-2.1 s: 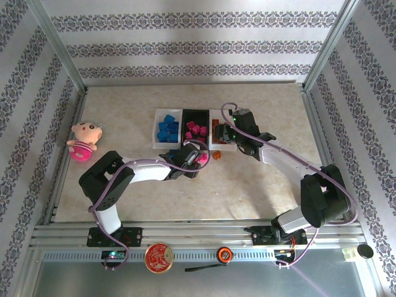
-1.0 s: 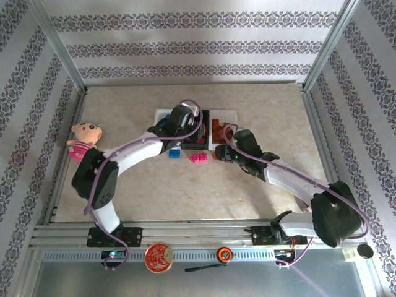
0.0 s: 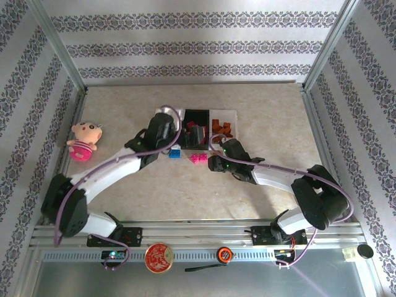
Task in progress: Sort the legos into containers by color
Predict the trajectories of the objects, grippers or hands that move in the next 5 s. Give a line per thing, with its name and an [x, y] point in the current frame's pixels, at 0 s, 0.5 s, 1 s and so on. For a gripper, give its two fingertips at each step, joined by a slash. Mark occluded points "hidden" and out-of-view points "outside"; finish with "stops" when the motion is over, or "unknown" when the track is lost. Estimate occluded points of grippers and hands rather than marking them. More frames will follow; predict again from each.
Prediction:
robot's left gripper: [182, 129]/[202, 131] [160, 160]/[179, 162] [155, 166]/[174, 167] [153, 166]/[172, 166] [154, 167]/[173, 167] [155, 169]/[174, 170] [164, 160]/[179, 163] [167, 153]/[181, 156] [170, 160]/[178, 162] [171, 140]/[180, 140] [163, 124]/[172, 123]
robot's right gripper: [211, 162]/[223, 161] [210, 156]/[222, 155] [213, 155]/[219, 155] [218, 149]/[223, 148] [217, 124]/[222, 124] [212, 122]/[224, 123] [209, 143]/[222, 142] [211, 141]/[223, 140] [213, 141]/[226, 140] [215, 142]/[227, 141] [214, 153]/[226, 151]

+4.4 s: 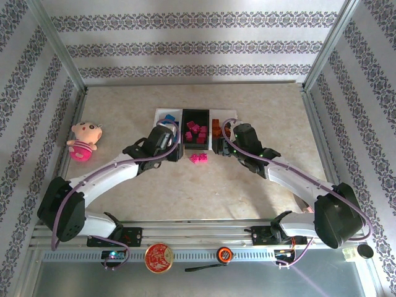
robot's left gripper: [171, 148]/[180, 149] [165, 124]/[173, 123] [162, 123]/[177, 121] [166, 122]/[186, 121] [162, 166]/[181, 167] [159, 169]/[177, 170] [159, 170]/[177, 171] stops
robot's right gripper: [215, 142]/[227, 141] [214, 152]/[227, 150] [212, 157]/[224, 155] [207, 161]/[220, 158] [199, 165]/[211, 161] [200, 159]/[210, 158] [202, 156]/[210, 156] [211, 167]/[223, 166] [210, 168]/[219, 166] [206, 155]/[212, 154] [194, 126]/[200, 125]

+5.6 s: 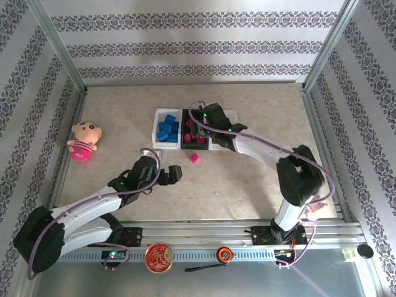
pink lego brick: [194, 158] [194, 158] hidden hidden hidden hidden [199, 122] stops
robot's left gripper: [161, 170]/[180, 170] [185, 161]/[203, 167] [189, 157]/[201, 161] [190, 159]/[197, 161] [192, 125]/[198, 126] [193, 113]/[210, 115] [164, 114]/[186, 116] [118, 131]/[141, 130] [118, 143]/[139, 143] [114, 139]/[135, 138] [115, 139]/[136, 138]
robot's right gripper: [195, 126]/[207, 124] [214, 145]/[227, 144] [220, 152]/[233, 151] [221, 152]/[234, 151] [221, 152]/[234, 152] [222, 152]/[236, 152] [223, 150]/[243, 149] [227, 145]/[249, 145] [238, 143]/[261, 144] [258, 135]/[281, 137] [260, 133]/[281, 135]

